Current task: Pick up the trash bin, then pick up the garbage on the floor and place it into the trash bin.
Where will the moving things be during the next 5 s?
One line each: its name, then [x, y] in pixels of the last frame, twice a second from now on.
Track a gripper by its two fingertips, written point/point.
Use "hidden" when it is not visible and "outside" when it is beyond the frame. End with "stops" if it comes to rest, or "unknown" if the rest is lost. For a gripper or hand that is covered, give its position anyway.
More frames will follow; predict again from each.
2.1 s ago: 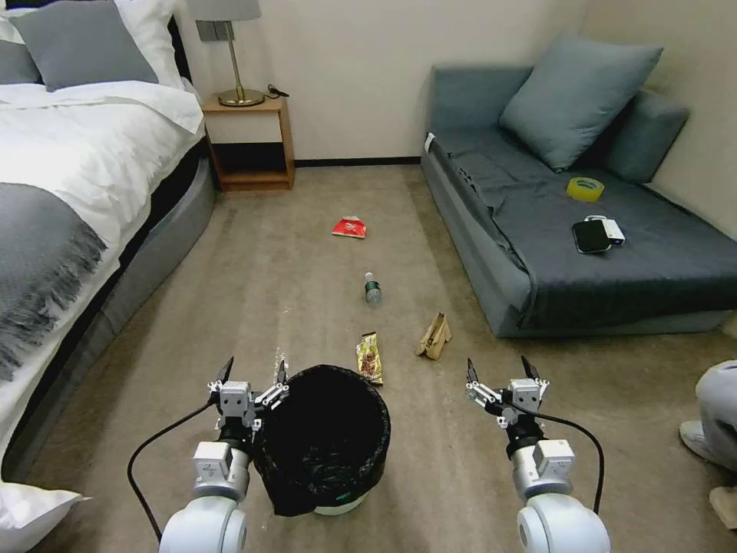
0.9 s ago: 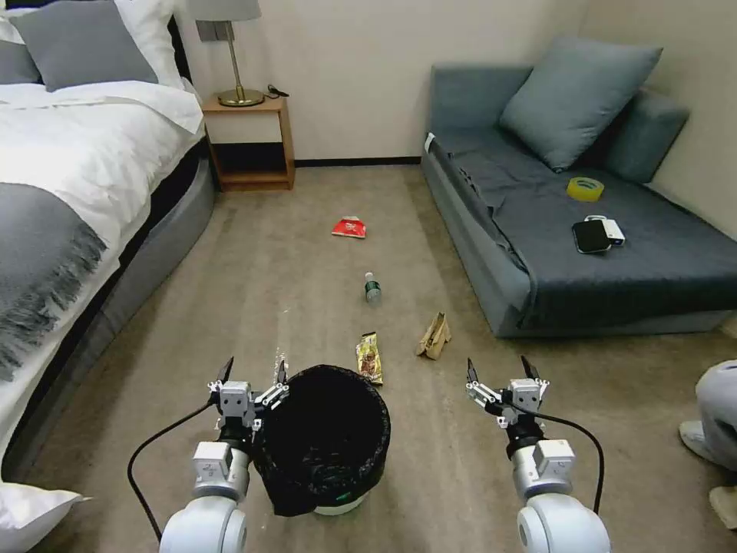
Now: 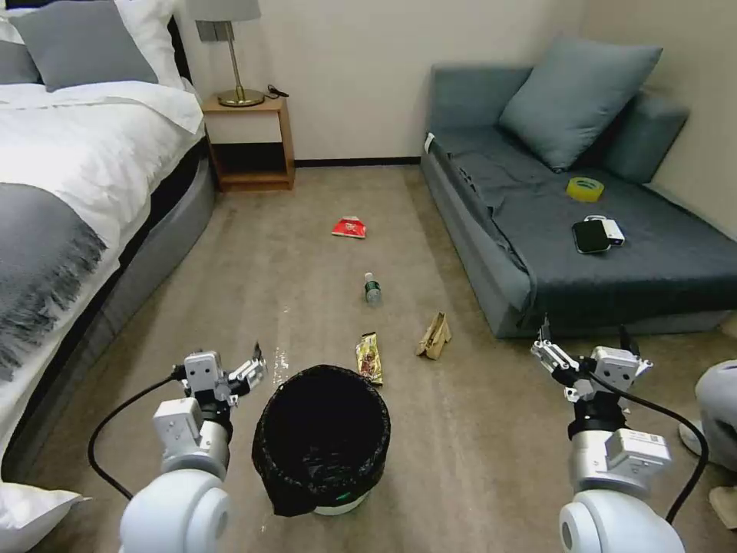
trash bin with black liner: [322, 439] [322, 439] [322, 439] [321, 440] [325, 440] [298, 426] [272, 417] [251, 426] [235, 423] [222, 411] [209, 399]
crumpled brown paper bag: [434, 336] [434, 336] [434, 336] [434, 336] [434, 336] [434, 336] [434, 336] [434, 336] [437, 352] [442, 378] [446, 404]
gold snack wrapper: [368, 358] [368, 358] [368, 358] [368, 358] [368, 358] [368, 358] [368, 358] [368, 358] [369, 376] [369, 406] [370, 435]
plastic bottle with green label: [372, 289] [372, 289] [372, 289] [372, 289] [372, 289] [372, 289] [372, 289] [372, 289] [372, 301] [373, 320] [373, 339]
robot's left gripper: [200, 357]/[258, 348] [216, 395]/[270, 387] [245, 428]/[292, 421] [253, 434]/[284, 428] [269, 435]/[274, 434] [243, 401]/[244, 401] [212, 397]/[214, 397] [183, 409]/[184, 408] [171, 408]/[172, 407] [158, 398]/[159, 397] [141, 388]/[143, 387]
robot's right gripper: [620, 331]/[547, 319] [623, 329]/[549, 318] [621, 328]/[548, 316] [622, 327]/[549, 315] [621, 321]/[548, 309] [624, 307]/[552, 295] [620, 306]/[548, 296] [608, 303]/[536, 298] [605, 303]/[532, 301] [605, 302]/[532, 300] [596, 302]/[525, 300]

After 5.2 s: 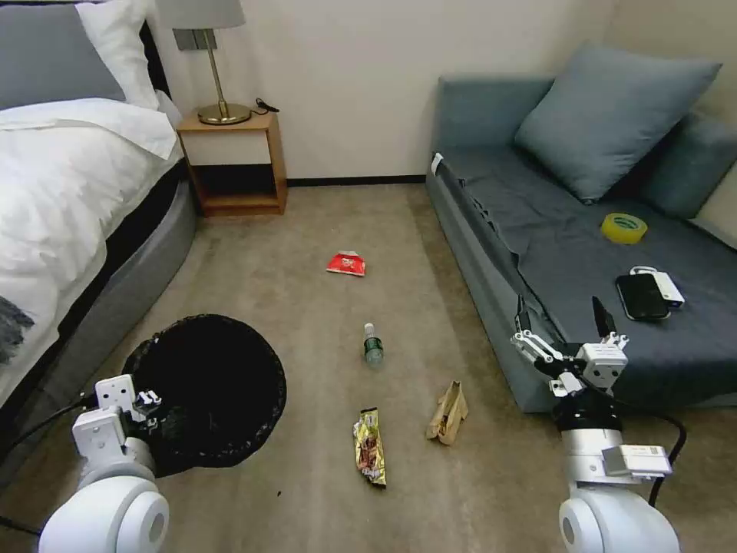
trash bin with black liner: [204, 394] [198, 381] [192, 368] [187, 372] [181, 373] [180, 373] [181, 372] [194, 376] [211, 382] stops
crumpled brown paper bag: [448, 415] [450, 422] [451, 430] [451, 430] [451, 430] [450, 429] [454, 418] [413, 373] [342, 328] hidden hidden
gold snack wrapper: [370, 447] [370, 456] [370, 464] stops
robot's left gripper: [138, 385]/[140, 385] [136, 373]/[138, 373] [123, 360]/[125, 359] [120, 366]/[121, 365] [112, 367]/[114, 366] [109, 366]/[111, 366] [111, 366]/[113, 366] [122, 367]/[124, 367] [151, 377]/[152, 376] stops
robot's right gripper: [593, 303]/[522, 302] [556, 317]/[497, 313] [490, 384]/[448, 378] [470, 413]/[431, 409] [468, 421]/[433, 419] [459, 424]/[444, 423] [454, 422]/[454, 422] [448, 376]/[448, 376] [290, 311]/[290, 311] [215, 374]/[215, 374] [240, 363]/[212, 373]

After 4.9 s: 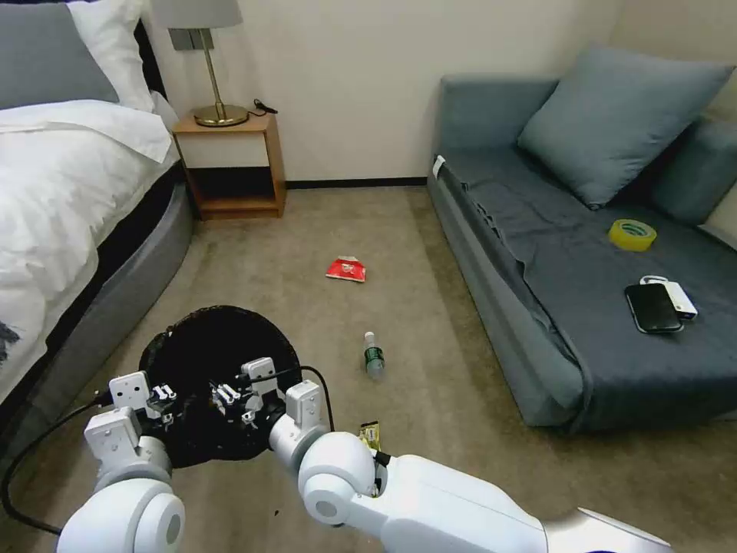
trash bin with black liner: [218, 386] [200, 378] [182, 370] [176, 368] [178, 369] [179, 369] [178, 367] [179, 365] [183, 365] [205, 371] [227, 377]
crumpled brown paper bag: hidden hidden [184, 388] [185, 389] [186, 389] [187, 388] [187, 387] [187, 386] [191, 386] [213, 392] [235, 399]
gold snack wrapper: [370, 464] [370, 464] [370, 464] [370, 464] [370, 464] [370, 464] [370, 459] [370, 450] [356, 432] [294, 395] [232, 357]
robot's left gripper: [155, 378]/[156, 378] [136, 375]/[138, 375] [108, 363]/[110, 363] [104, 363]/[106, 362] [107, 364]/[109, 363] [107, 363]/[109, 363] [106, 362]/[108, 362] [106, 361]/[108, 360] [108, 360]/[109, 359] [129, 362]/[131, 362] [163, 369]/[165, 368]
robot's right gripper: [235, 368]/[211, 376] [346, 299]/[300, 308] [409, 391]/[370, 407] [396, 432]/[362, 451] [388, 442]/[354, 462] [391, 447]/[358, 468] [389, 448]/[360, 467] [378, 448]/[367, 455] [375, 443]/[375, 443] [376, 365]/[376, 365] [251, 356]/[251, 356]

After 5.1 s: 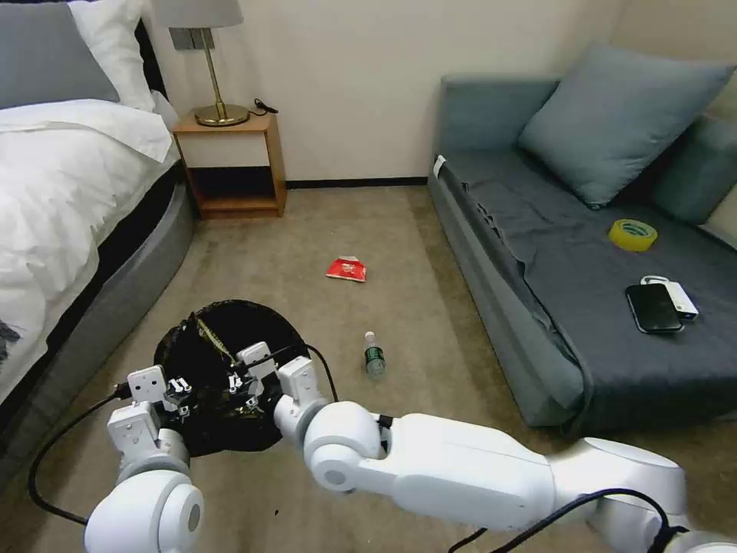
trash bin with black liner: [231, 378] [230, 377] [224, 380] [216, 383] [207, 383] [200, 382] [195, 379] [189, 375] [183, 372] [176, 368] [173, 367]
crumpled brown paper bag: [240, 400] [242, 398] [239, 401] [231, 403] [223, 403] [216, 402] [212, 398] [207, 395] [202, 391] [197, 387] [193, 385]
gold snack wrapper: [220, 349] [227, 380] [226, 405] [215, 407] [207, 407] [200, 406] [195, 404] [190, 401] [185, 398] [179, 395] [176, 393]
plastic bottle with green label: [374, 357] [374, 357] [374, 357] [374, 357] [374, 357] [373, 360] [373, 384] [373, 406] [374, 419] [374, 431] [374, 439]
robot's left gripper: [166, 370]/[168, 369] [168, 369]/[170, 369] [159, 376]/[161, 375] [148, 379]/[150, 378] [133, 377]/[135, 377] [130, 376]/[132, 375] [125, 373]/[127, 372] [115, 372]/[117, 371] [106, 369]/[107, 368] [102, 363]/[104, 362] [95, 364]/[96, 363]
robot's right gripper: [236, 361]/[236, 361] [244, 364]/[225, 375] [274, 296]/[225, 318] [464, 228]/[404, 244] [505, 301]/[439, 312] [496, 307]/[432, 318] [487, 308]/[425, 321] [471, 313]/[413, 329] [460, 311]/[405, 327] [411, 329]/[367, 340] [406, 393]/[371, 410]

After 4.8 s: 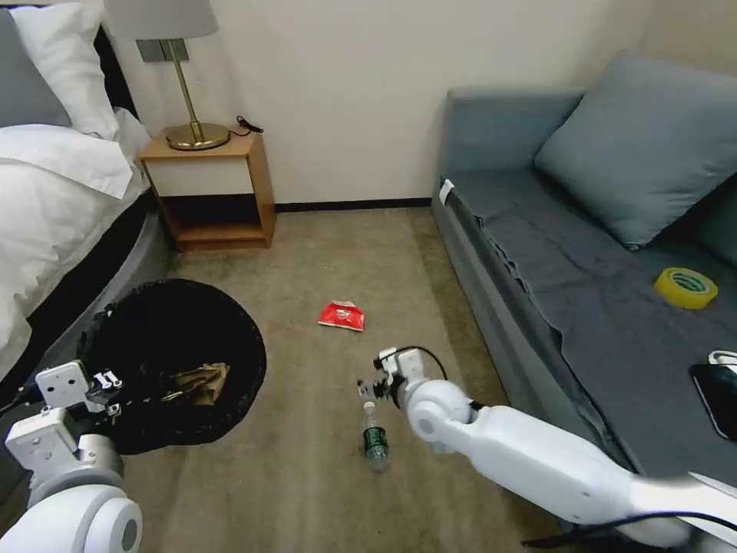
trash bin with black liner: [173, 366] [172, 367] [172, 367] [172, 368] [172, 368] [179, 370] [199, 377] [217, 383] [216, 381] [214, 381] [210, 383]
crumpled brown paper bag: [193, 385] [193, 385] [193, 385] [192, 385] [193, 385] [199, 388] [218, 397] [237, 402] [235, 400] [233, 399] [228, 403]
gold snack wrapper: [176, 393] [176, 393] [175, 394] [175, 394] [176, 393] [182, 395] [202, 402] [219, 406] [217, 406] [212, 412] [194, 423]
plastic bottle with green label: [374, 439] [373, 439] [372, 439] [372, 439] [374, 435] [378, 399] [347, 310] [234, 338] [216, 370] [200, 388] [178, 397]
robot's left gripper: [96, 363]/[98, 362] [96, 366]/[98, 366] [96, 366]/[98, 365] [94, 366]/[96, 365] [96, 365]/[98, 365] [103, 367]/[105, 367] [135, 373]/[137, 372] [154, 378]/[156, 378] [151, 377]/[152, 376] [152, 377]/[153, 376] [140, 383]/[142, 383]
robot's right gripper: [399, 369]/[361, 383] [397, 417]/[366, 435] [383, 430]/[353, 450] [385, 430]/[356, 448] [383, 432]/[372, 439] [396, 398]/[391, 400] [342, 296]/[336, 297] [236, 347]/[228, 351] [236, 366]/[220, 374] [254, 353]/[208, 376] [280, 277]/[223, 295]

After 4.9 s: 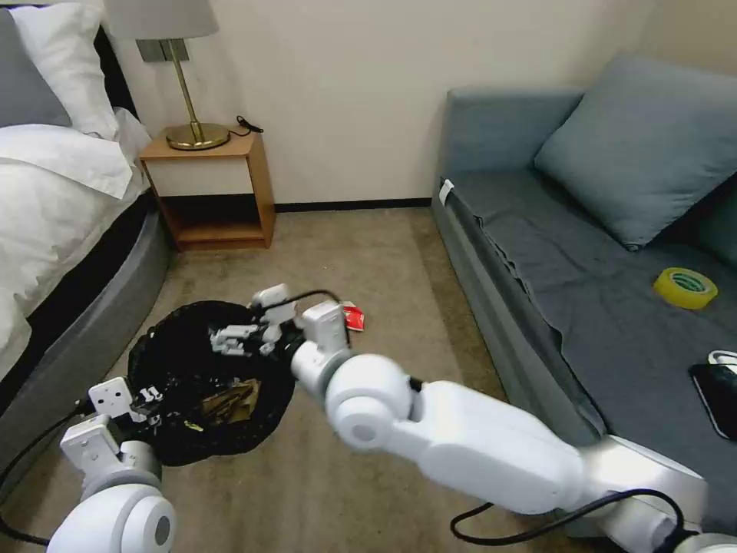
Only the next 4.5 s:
trash bin with black liner: [211, 383] [207, 387] [195, 385] [182, 383] [171, 381] [171, 380] stops
crumpled brown paper bag: [229, 402] [225, 407] [211, 404] [198, 401] [188, 398] stops
gold snack wrapper: [195, 422] [190, 426] [177, 424] [164, 422] [153, 420] stops
plastic bottle with green label: [179, 396] [174, 400] [163, 396] [152, 393] [143, 390] stops
robot's left gripper: [142, 381]/[144, 381] [136, 384]/[138, 384] [108, 382]/[109, 381] [99, 381]/[101, 380] stops
robot's right gripper: [267, 298]/[211, 319] [376, 205]/[318, 224] [508, 267]/[443, 281] [498, 310]/[436, 323] [488, 310]/[428, 324] [478, 309]/[421, 325] [467, 308]/[412, 324] [458, 304]/[405, 321] [431, 298]/[383, 319] [348, 327]/[325, 365]

